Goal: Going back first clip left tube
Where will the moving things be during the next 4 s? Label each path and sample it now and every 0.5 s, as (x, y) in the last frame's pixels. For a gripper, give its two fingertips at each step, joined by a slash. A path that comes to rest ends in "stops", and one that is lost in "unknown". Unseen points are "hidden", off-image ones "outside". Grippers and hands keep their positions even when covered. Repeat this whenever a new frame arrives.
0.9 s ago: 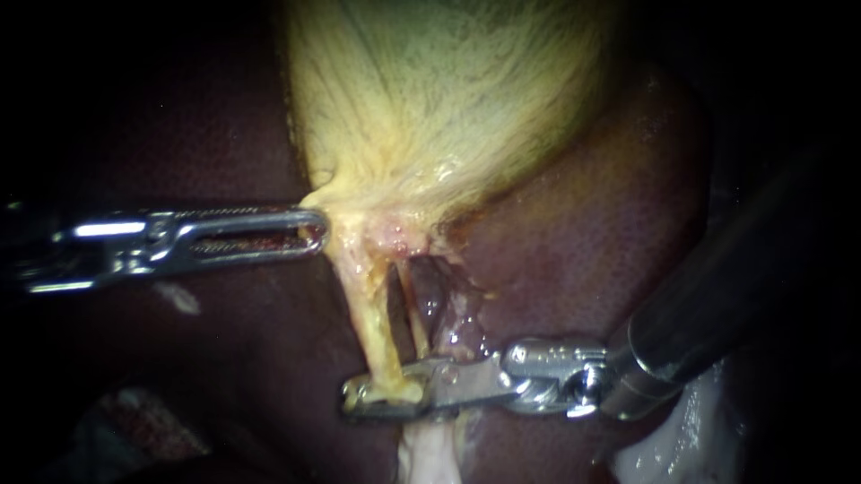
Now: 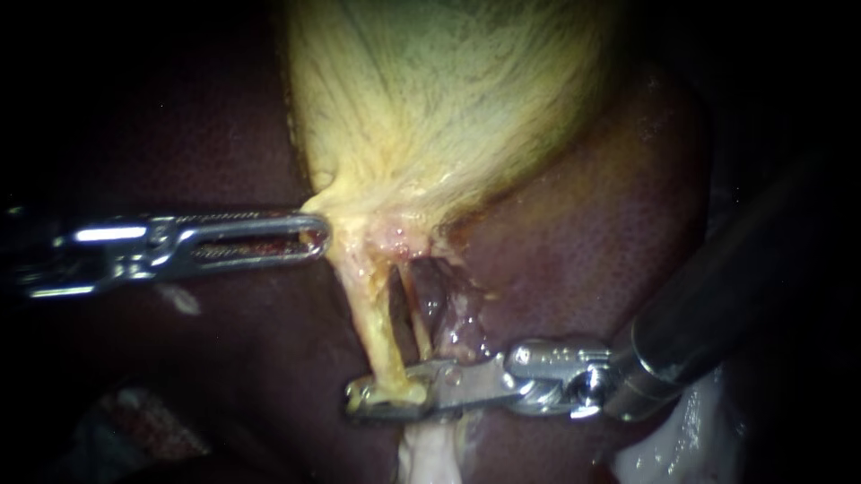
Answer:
thick yellowish tube (cystic duct): (375, 325) (379, 321) (380, 320) (381, 320) (385, 324) (389, 325) (399, 325) (411, 326) (417, 327)
small pale surgical clip: (389, 395) (399, 372) (402, 369) (402, 371) (403, 369) (404, 368) (407, 370) stops
left gripper: (330, 239)/(324, 223) (330, 242)/(324, 225) (330, 242)/(324, 226) (326, 242)/(321, 226) (332, 252)/(327, 236) (336, 254)/(331, 238) (359, 253)/(353, 238) (390, 253)/(384, 239) (405, 254)/(400, 239)
right gripper: (348, 389)/(346, 413) (366, 361)/(363, 426) (380, 343)/(369, 420) (411, 325)/(413, 406) (474, 298)/(480, 383) (504, 282)/(510, 370) (517, 273)/(523, 362) stops

